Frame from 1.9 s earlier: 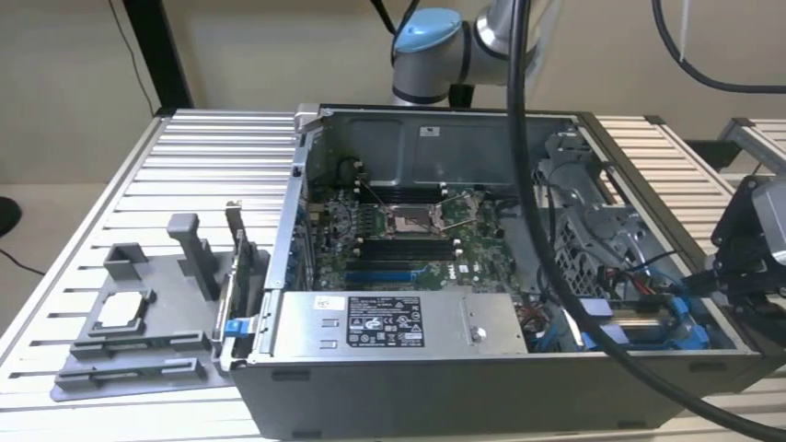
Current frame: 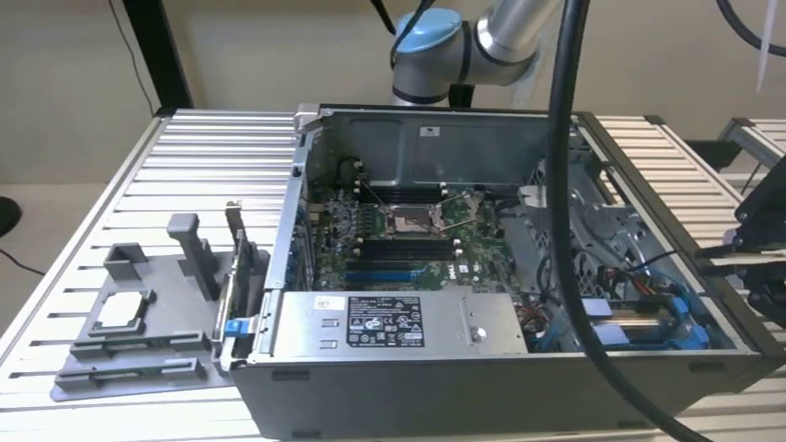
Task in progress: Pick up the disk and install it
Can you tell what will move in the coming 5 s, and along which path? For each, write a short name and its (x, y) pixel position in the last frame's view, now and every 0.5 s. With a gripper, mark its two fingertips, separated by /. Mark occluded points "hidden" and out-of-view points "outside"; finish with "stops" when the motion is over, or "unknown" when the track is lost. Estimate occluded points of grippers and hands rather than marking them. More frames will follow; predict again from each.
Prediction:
black robot gripper: (695, 254)/(699, 271) (710, 266)/(715, 291) (721, 279)/(726, 309) (723, 293)/(729, 322) (723, 303)/(729, 332) (716, 300)/(721, 329) (710, 295)/(715, 324) (709, 288)/(714, 316) (707, 283)/(711, 311) (704, 279)/(709, 306) (702, 275)/(706, 301)

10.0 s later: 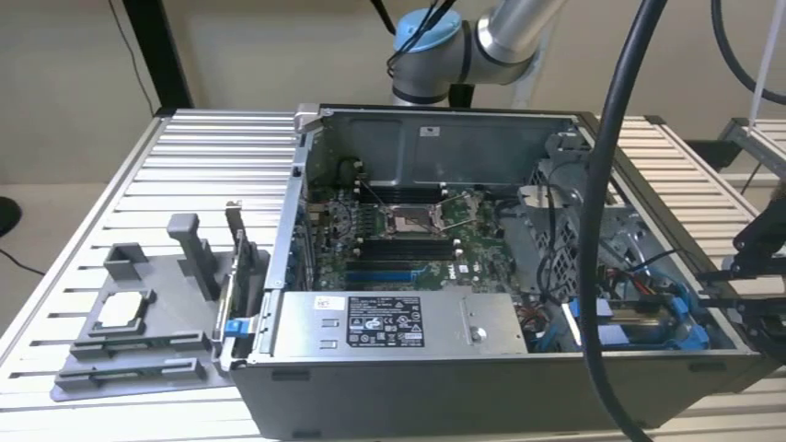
black drive cable: (669, 253) (669, 253) (669, 253) (669, 252) (667, 250) (662, 249) (652, 252) (642, 257) (634, 262) (630, 262) (625, 262)
black robot gripper: (696, 276)/(699, 303) (696, 278)/(698, 299) (696, 280)/(698, 296) (695, 280)/(696, 295) (691, 281)/(693, 293) (679, 282)/(680, 293) (661, 287)/(663, 298) (648, 295)/(649, 305) (636, 302)/(639, 311) stops

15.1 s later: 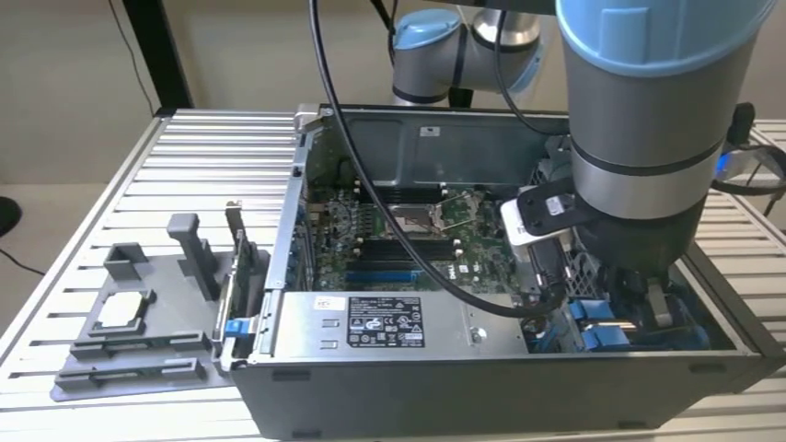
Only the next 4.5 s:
black robot gripper: (615, 304)/(621, 316) (624, 292)/(635, 308) (633, 279)/(648, 298) (642, 264)/(660, 284) (641, 264)/(660, 284) (636, 265)/(657, 284) (627, 267)/(650, 285) (620, 269)/(645, 286) (615, 269)/(641, 287) (611, 270)/(638, 287)

